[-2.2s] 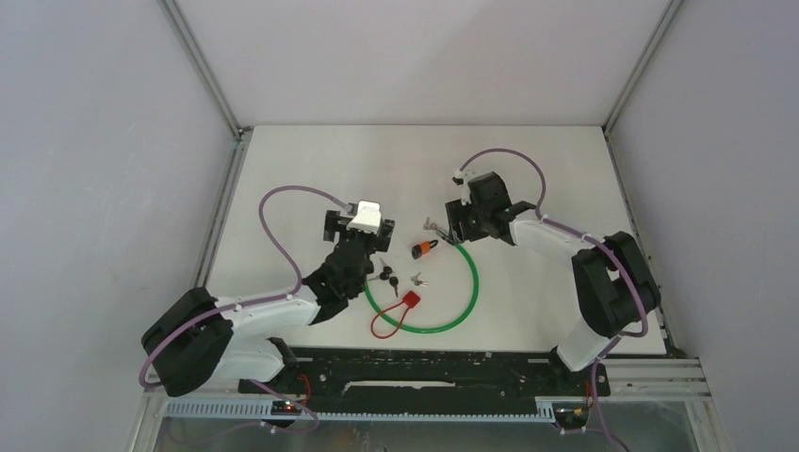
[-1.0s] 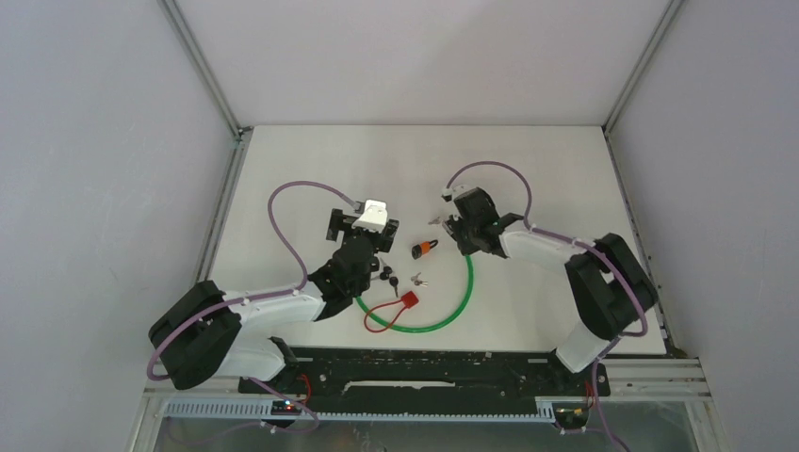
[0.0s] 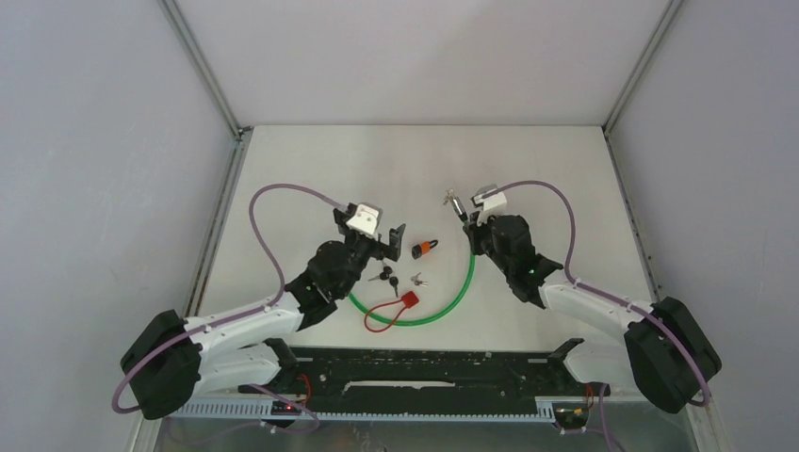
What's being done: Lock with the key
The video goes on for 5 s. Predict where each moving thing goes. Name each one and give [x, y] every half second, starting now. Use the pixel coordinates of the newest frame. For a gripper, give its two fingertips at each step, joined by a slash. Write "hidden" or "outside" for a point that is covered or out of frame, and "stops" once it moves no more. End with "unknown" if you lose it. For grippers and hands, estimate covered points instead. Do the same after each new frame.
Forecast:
green cable lock: [413, 273] [414, 271] [416, 269] [412, 268] [413, 268] [414, 268] [411, 275] [406, 278] [402, 273] [399, 262] [402, 255]
red cable padlock: [392, 310] [392, 308] [391, 305] [392, 307] [392, 307] [394, 308] [418, 319] [424, 324] [419, 320] [415, 310] [412, 302]
silver cable lock keys: [448, 196] [452, 198] [458, 200] [458, 199] [457, 199] [449, 204] [433, 214] [419, 218] [422, 212] [439, 198] [448, 196]
robot's left gripper: [368, 209]/[403, 224] [343, 215]/[380, 221] [316, 250]/[349, 242] [329, 273]/[354, 264] [341, 274]/[350, 271] [349, 265]/[349, 265] [359, 267]/[359, 267] [350, 267]/[350, 267] [384, 271]/[384, 271] [350, 268]/[384, 270] [317, 284]/[350, 276]
robot's right gripper: [468, 225]/[468, 225] [472, 225]/[473, 225] [474, 228]/[474, 228] [473, 226]/[473, 226] [473, 226]/[473, 226] [465, 233]/[466, 232] [450, 239]/[450, 238] [442, 239]/[442, 239] [431, 237]/[432, 237] [452, 223]/[452, 223] [463, 220]/[464, 219]

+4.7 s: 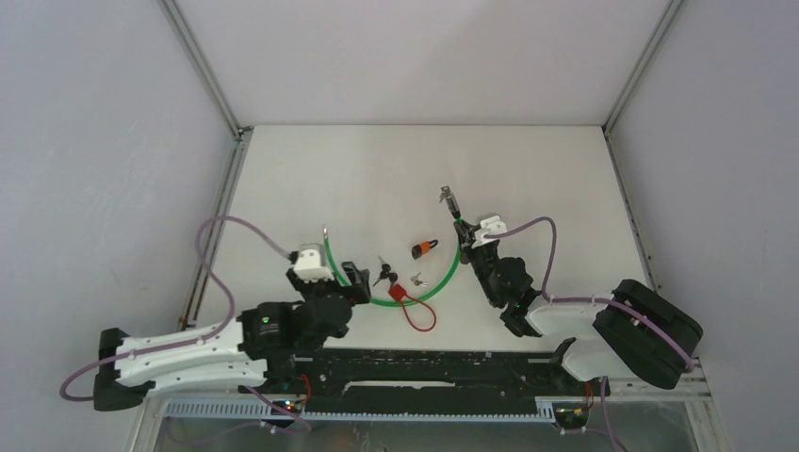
green cable lock: [398, 258] [403, 254] [402, 255] [403, 255] [411, 260] [430, 273] [438, 278] [436, 275] stops
red cable padlock: [413, 307] [411, 300] [413, 300] [409, 302] [413, 305] [431, 315] stops
silver cable lock keys: [444, 194] [449, 197] [451, 199] [449, 202] [446, 203] [437, 206] [431, 209] stops
robot's left gripper: [330, 274]/[366, 270] [316, 284]/[348, 275] [319, 275]/[346, 267] [325, 261]/[341, 256] [346, 252]/[346, 252] [399, 264]/[399, 264] [412, 266]/[412, 266] [400, 259]/[400, 259] stops
robot's right gripper: [459, 220]/[459, 220] [464, 224]/[465, 224] [465, 225]/[466, 225] [463, 226]/[463, 226] [460, 228]/[461, 228] [456, 231]/[456, 231] stops

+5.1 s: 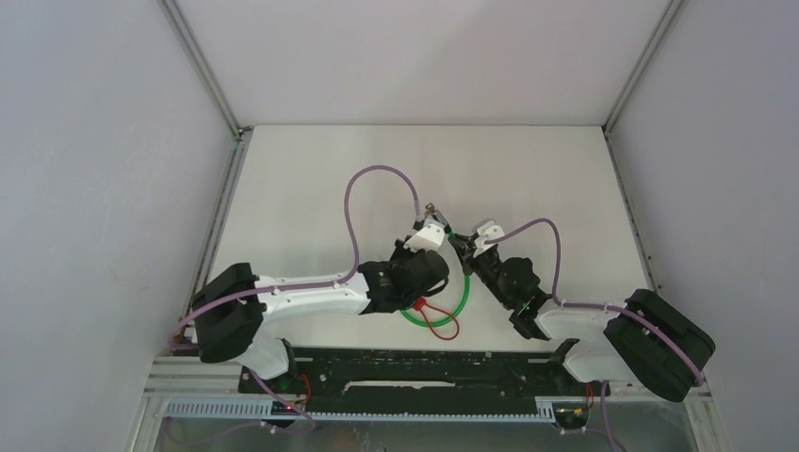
green cable lock: [433, 272] [433, 272] [430, 271] [429, 270] [427, 268] [423, 263] [420, 259] [419, 257] [418, 256] stops
red cable padlock: [436, 317] [435, 317] [433, 315] [433, 314] [432, 313] [428, 307] [425, 302] [424, 300] [423, 298] stops
silver cable lock keys: [429, 209] [429, 207] [426, 207] [424, 207] [422, 207] [419, 203] [418, 199] [418, 196] stops
robot's left gripper: [404, 255]/[404, 255] [404, 256]/[404, 256] [401, 254]/[401, 254] [402, 252]/[402, 252] [399, 250]/[399, 250] [397, 245]/[397, 245] [396, 241]/[396, 241] [395, 237]/[395, 237] [395, 236]/[395, 236] [395, 235]/[395, 235] [394, 229]/[397, 230]
robot's right gripper: [451, 235]/[451, 235] [450, 234]/[451, 234] [448, 234]/[448, 234] [446, 234]/[447, 234] [443, 234]/[443, 234] [440, 232]/[441, 232] [439, 229]/[439, 229] stops

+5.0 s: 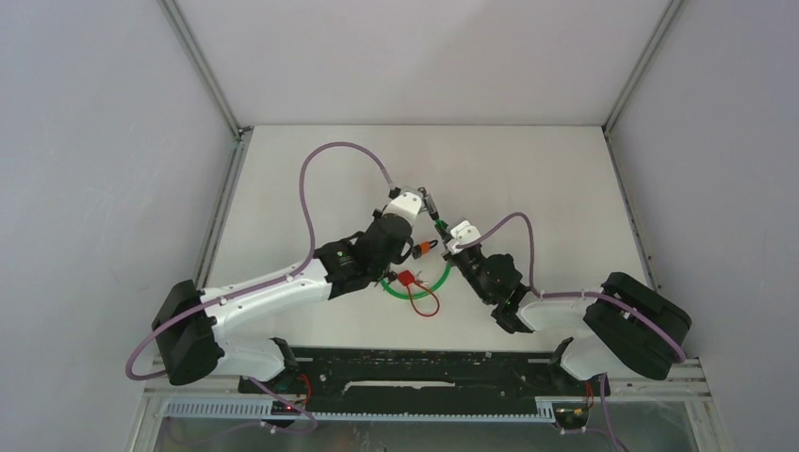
green cable lock: [415, 251] [407, 267] [408, 267] [407, 275] [408, 290] [414, 300] [419, 308] [422, 310] stops
silver cable lock keys: [422, 191] hidden hidden [397, 221] [384, 240] [378, 254] [375, 265] [377, 268] stops
robot's left gripper: [394, 228]/[398, 229] [409, 211]/[422, 216] [390, 200]/[411, 206] [358, 211]/[381, 223] [367, 246]/[379, 267] [374, 271]/[379, 289] [365, 264]/[370, 277] [375, 271]/[377, 281] [376, 274]/[377, 279] stops
robot's right gripper: [437, 224]/[437, 224] [428, 236]/[428, 236] [428, 236]/[429, 236] [425, 243]/[426, 243] [411, 258]/[411, 258] [411, 267]/[411, 267] [412, 269]/[412, 269] [412, 274]/[412, 274] stops

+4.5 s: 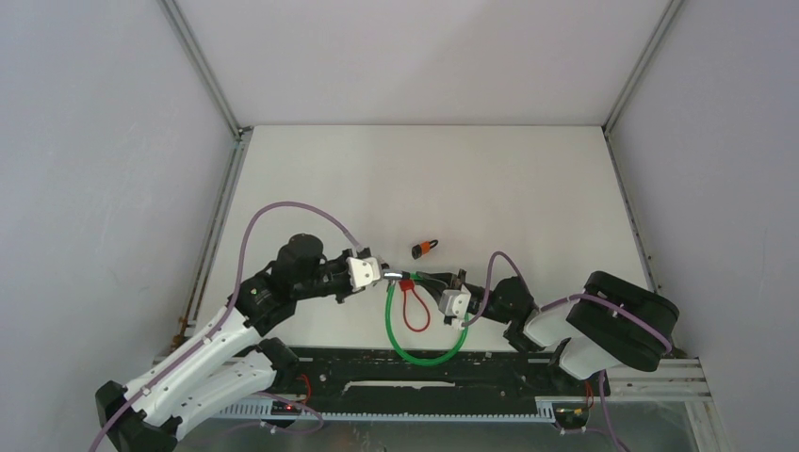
green cable lock: [426, 313] [426, 313] [427, 312] [426, 311] [422, 310] [423, 307] [424, 303] [424, 294] [423, 288] [422, 283] [424, 281]
silver cable lock keys: [381, 273] [380, 273] [380, 273] [377, 275] [374, 277] [375, 272] [379, 261] [387, 244] [391, 237] [392, 234] [400, 226]
robot's left gripper: [378, 276]/[378, 276] [373, 278]/[373, 278] [378, 275]/[378, 275] [374, 273]/[374, 273] [368, 275]/[368, 275] [369, 277]/[368, 281] [364, 254]/[375, 291] [372, 255]/[402, 274] [387, 272]/[404, 279] [391, 269]/[404, 275] [396, 274]/[397, 274]
robot's right gripper: [414, 275]/[414, 275] [413, 276]/[413, 276] [414, 274]/[414, 274] [414, 274]/[414, 273] [410, 274]/[410, 274] [410, 274]/[410, 274] [416, 265]/[416, 265] [426, 252]/[426, 252] [428, 250]/[428, 250] stops

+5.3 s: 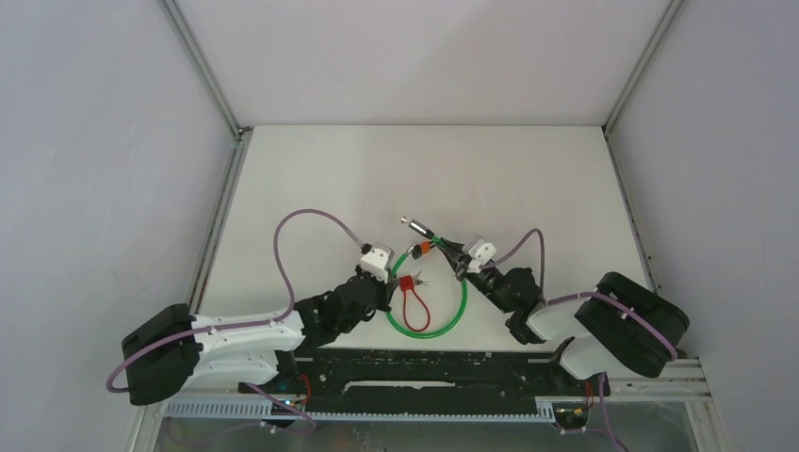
robot's left gripper: [396, 279]/[397, 280] [394, 275]/[394, 276] [395, 276]/[396, 276] [395, 273]/[396, 273] [395, 273]/[395, 273] [395, 272]/[396, 272] [394, 271]/[395, 272] [398, 274]/[398, 274] [397, 272]/[398, 272] [397, 268]/[397, 268] [396, 260]/[397, 260]

